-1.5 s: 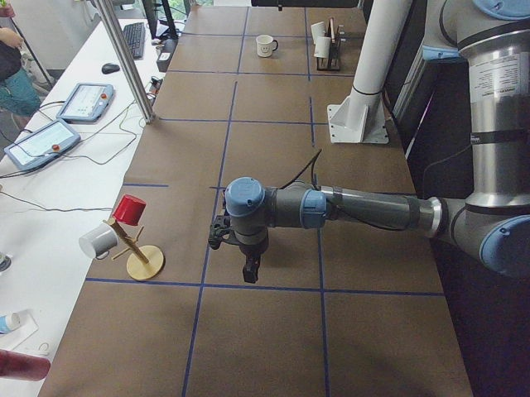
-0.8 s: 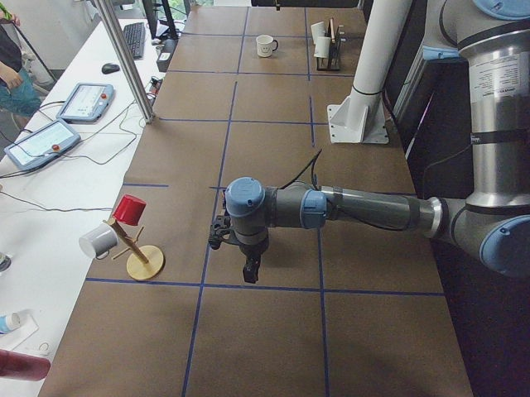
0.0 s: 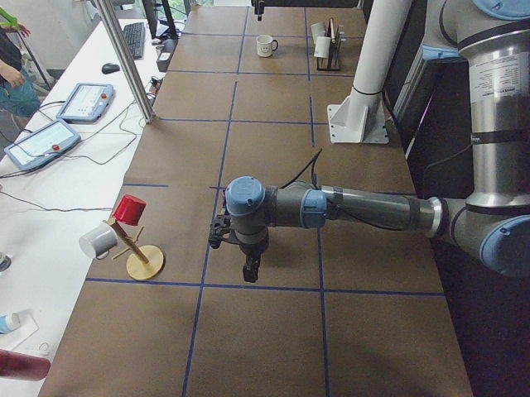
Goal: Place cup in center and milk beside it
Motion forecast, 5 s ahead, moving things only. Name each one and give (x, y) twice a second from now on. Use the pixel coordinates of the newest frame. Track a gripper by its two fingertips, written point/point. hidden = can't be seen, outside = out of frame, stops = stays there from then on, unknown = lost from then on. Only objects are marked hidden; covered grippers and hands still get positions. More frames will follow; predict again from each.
white mug with black handle: (266, 46) (266, 46) (266, 46) (265, 46) (265, 46) (262, 50) (253, 69) (245, 88) (241, 102) (243, 108) (243, 108)
robot's right gripper: (261, 24)/(258, 18) (260, 34)/(257, 27) (264, 43)/(261, 36) (267, 47)/(264, 41) (266, 47)/(265, 46) (257, 46)/(257, 45) (242, 56)/(242, 55) (238, 87)/(238, 87) (245, 100)/(245, 100) (246, 107)/(247, 105) (238, 96)/(244, 88)

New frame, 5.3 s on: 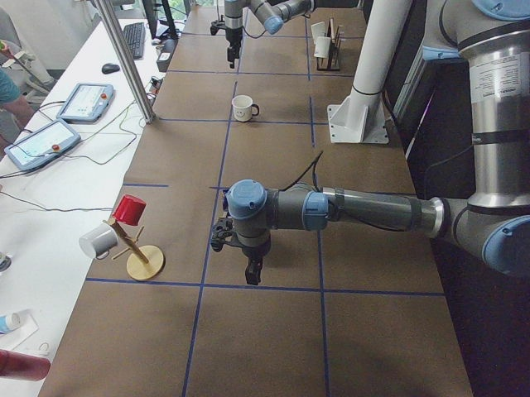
blue and white milk carton: (236, 209) hidden hidden hidden (236, 209) (236, 209) (236, 209) (235, 201) (229, 170) (229, 140) (240, 116)
robot's left gripper: (257, 281)/(263, 252) (248, 274)/(255, 246) (219, 255)/(232, 229) (213, 236)/(226, 212) (220, 204)/(228, 181) (229, 204)/(232, 182) (233, 211)/(236, 190) (233, 208)/(235, 194) (222, 177)/(224, 169) (230, 123)/(231, 116) (241, 102)/(241, 97)
robot's right gripper: (234, 73)/(239, 64) (233, 40)/(234, 32) (250, 21)/(248, 13) (271, 10)/(270, 3) stops

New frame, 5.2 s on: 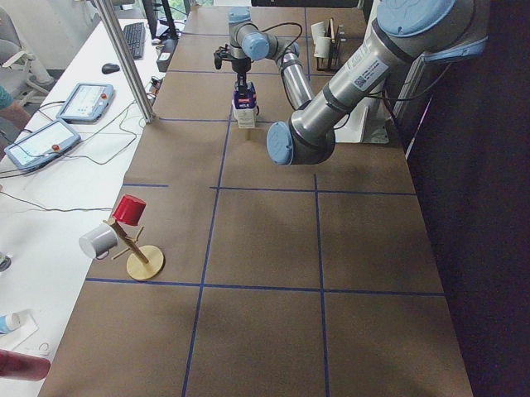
robot's left gripper: (243, 100)/(243, 94) (241, 105)/(241, 99) (238, 108)/(239, 97) (230, 102)/(233, 89) (220, 137)/(229, 122) (226, 208)/(238, 187) (256, 264)/(264, 236) (268, 283)/(275, 254) (272, 290)/(279, 261) stops

